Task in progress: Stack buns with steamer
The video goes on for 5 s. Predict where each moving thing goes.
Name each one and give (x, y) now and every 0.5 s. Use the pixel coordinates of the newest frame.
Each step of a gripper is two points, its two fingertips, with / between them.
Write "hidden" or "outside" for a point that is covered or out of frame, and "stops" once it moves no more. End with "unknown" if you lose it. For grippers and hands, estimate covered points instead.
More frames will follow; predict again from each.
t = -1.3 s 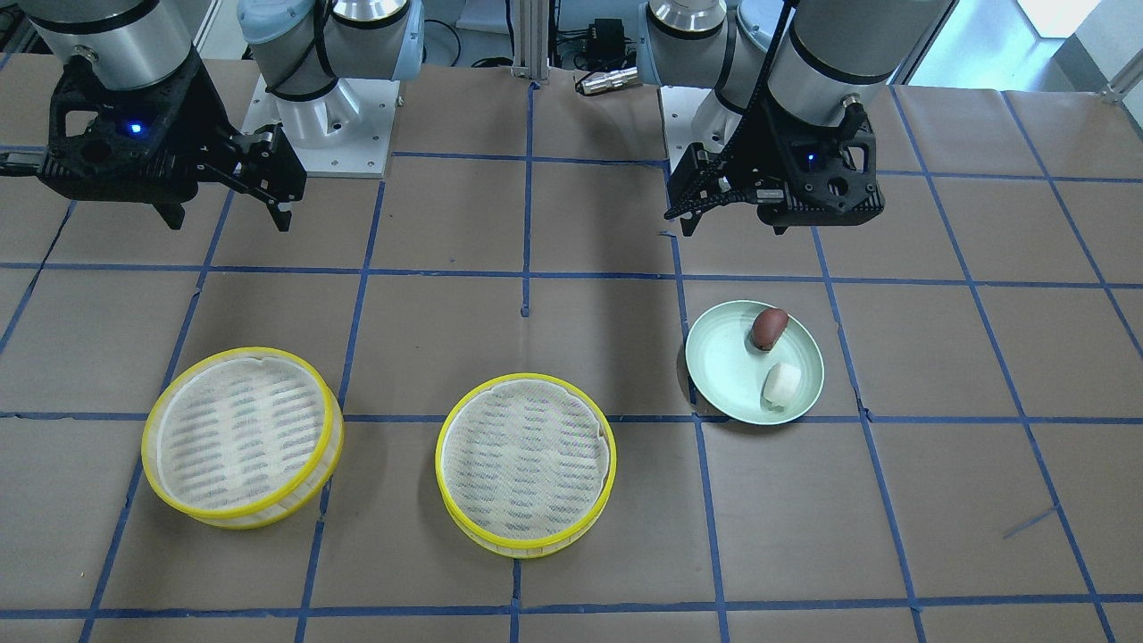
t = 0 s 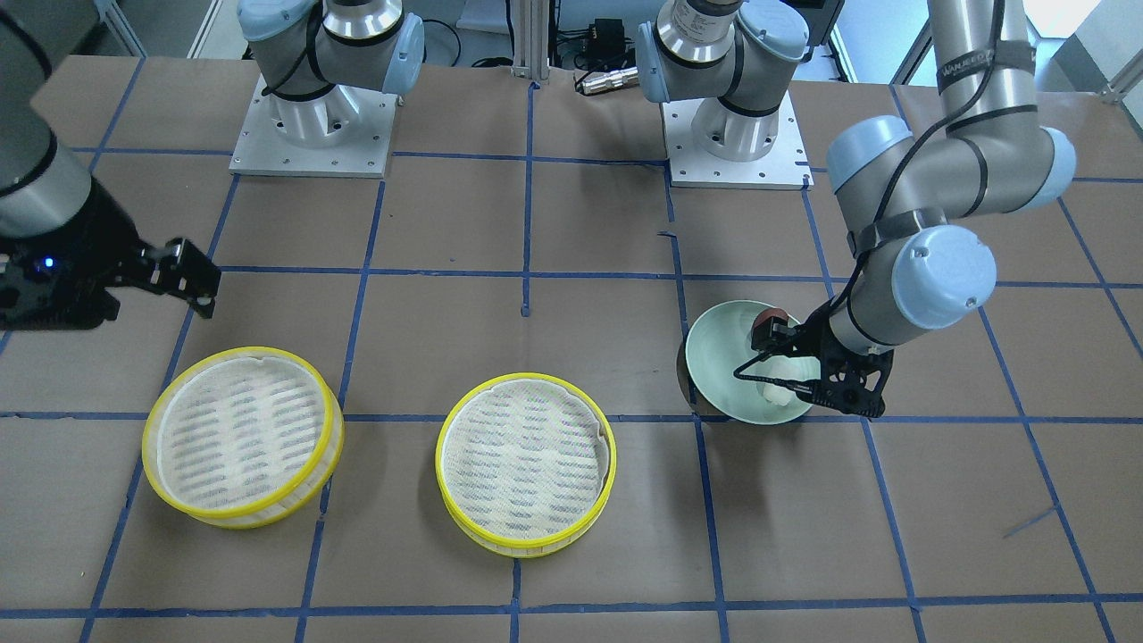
yellow steamer tray: (243, 436) (243, 436) (243, 436) (243, 436) (243, 436) (239, 439) (235, 442) (232, 443) (300, 439) (412, 439) (486, 445)
white bun: (780, 384) hidden hidden hidden hidden hidden hidden (553, 414) (552, 420) (552, 420) hidden
brown bun: (770, 327) (781, 322) (788, 324) (791, 333) (795, 341) (794, 342) (793, 342) (793, 343) (793, 343) (792, 344) (784, 349)
robot's left gripper: (824, 367)/(762, 353) (807, 406)/(760, 389) (783, 398)/(777, 396) (784, 395)/(783, 395) (778, 398)/(777, 398) (676, 421)/(674, 422) (582, 429)/(571, 434) (630, 413)/(578, 429) (780, 368)/(714, 365) (830, 343)/(769, 327) (816, 339)/(772, 326)
robot's right gripper: (211, 311)/(123, 313) (175, 418)/(95, 422) (176, 431)/(104, 433) (175, 432)/(103, 434) (177, 432)/(105, 434) (189, 429)/(125, 431) (169, 432)/(149, 433) (141, 438)/(135, 438) (178, 421)/(172, 420) (332, 402)/(326, 400) (413, 400)/(407, 397)

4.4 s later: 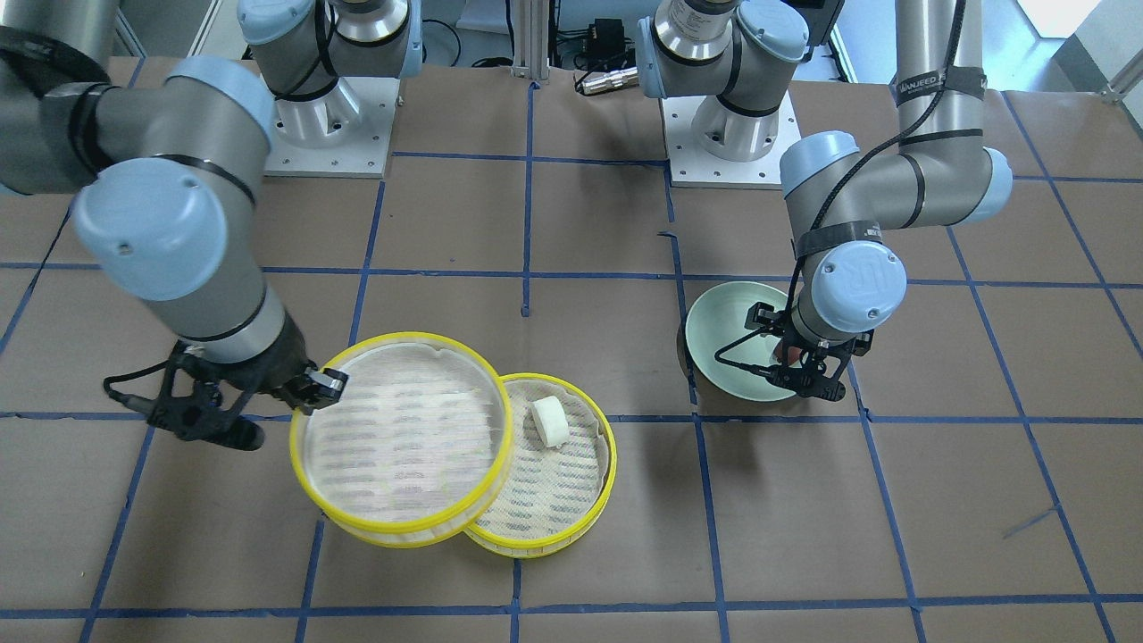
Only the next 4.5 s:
yellow steamer tray: (402, 438) (475, 444) (513, 445) (524, 442) stops
brown bun: (793, 343) (785, 348) (766, 355) (738, 365) (652, 392) (595, 414) (564, 421) (564, 395) (562, 388) (561, 384)
robot's left gripper: (828, 344)/(766, 329) (821, 340)/(771, 324) (784, 344)/(776, 341) (745, 349)/(740, 349) (656, 377)/(652, 378) (585, 411)/(583, 413) (585, 398)/(559, 424) (593, 389)/(554, 425) (660, 368)/(604, 388) (755, 296)/(681, 302)
robot's right gripper: (308, 406)/(302, 404) (407, 398)/(402, 396) (438, 400)/(433, 398) (444, 398)/(439, 396) (444, 402)/(439, 399) (452, 404)/(431, 394) (432, 425)/(367, 399) (327, 355)/(245, 334) (300, 223)/(203, 218) (303, 192)/(205, 191)

